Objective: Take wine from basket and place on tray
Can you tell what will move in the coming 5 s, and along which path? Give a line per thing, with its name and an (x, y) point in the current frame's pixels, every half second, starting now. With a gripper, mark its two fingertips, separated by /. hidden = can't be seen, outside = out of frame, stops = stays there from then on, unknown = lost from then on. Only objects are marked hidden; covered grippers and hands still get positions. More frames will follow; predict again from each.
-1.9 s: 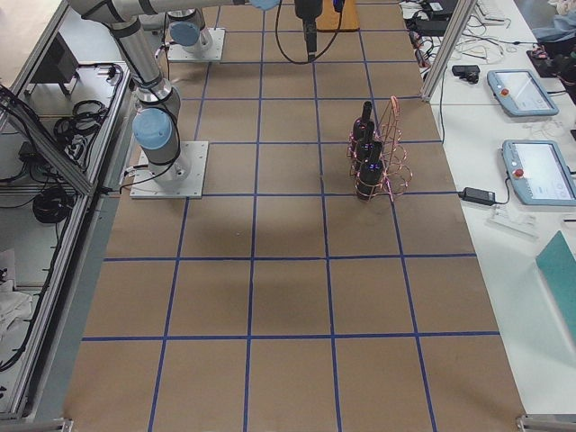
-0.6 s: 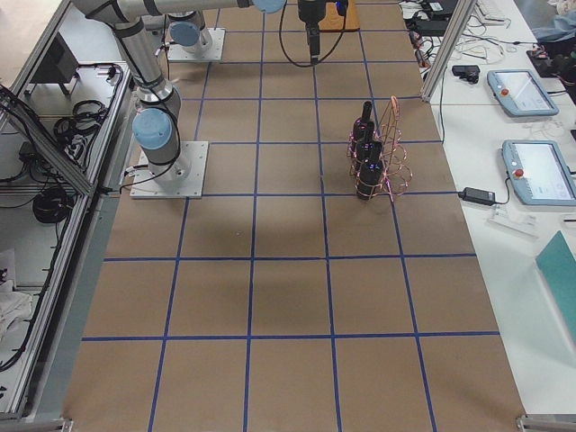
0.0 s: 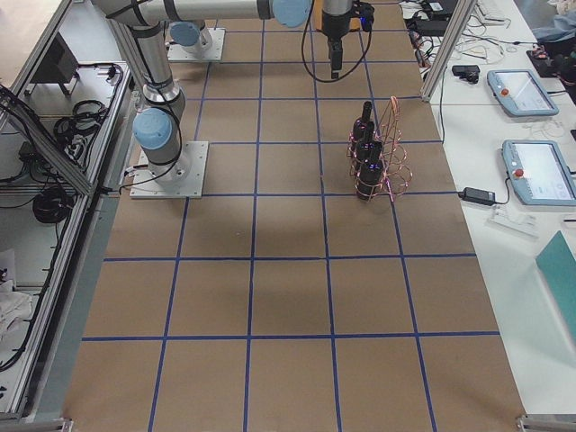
dark wine bottle: (365, 152) (365, 152) (365, 152) (368, 146) (371, 139) (365, 129) (340, 112) (320, 96) (311, 82) (305, 68) (302, 62)
robot's right gripper: (333, 60)/(335, 79) (358, 96)/(361, 116) (366, 113)/(370, 134) (366, 123)/(370, 138) (372, 124)/(374, 131) (374, 100)/(376, 107) (342, 82)/(343, 89) (323, 68)/(322, 74) (312, 53)/(311, 59) (306, 43)/(304, 48) (299, 36)/(297, 41)

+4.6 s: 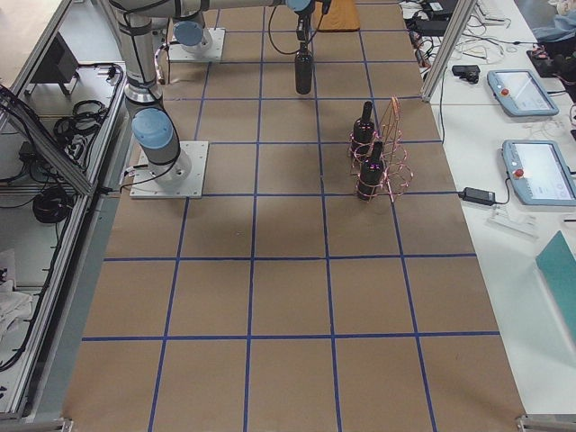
dark wine bottle: (304, 67) (302, 62) stops
robot's left gripper: outside outside outside outside outside outside outside outside (307, 6)/(305, 18) (305, 23)/(303, 35) (304, 28)/(302, 38)
robot's right gripper: (305, 42)/(303, 47) (299, 35)/(297, 40) (300, 30)/(298, 35) (299, 30)/(297, 35) (301, 21)/(295, 34) (306, 20)/(301, 34) (317, 35)/(316, 51) (321, 45)/(322, 63) (319, 44)/(321, 62) (320, 46)/(322, 63) (324, 45)/(326, 62)

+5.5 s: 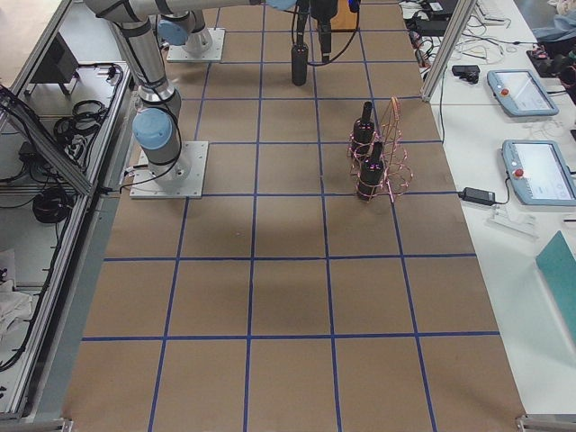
dark wine bottle: (300, 58) (306, 48) (314, 37) (332, 11) (336, 4) stops
robot's left gripper: (302, 30)/(300, 39) (300, 32)/(299, 37) (314, 11)/(313, 15) outside outside outside outside outside outside outside outside

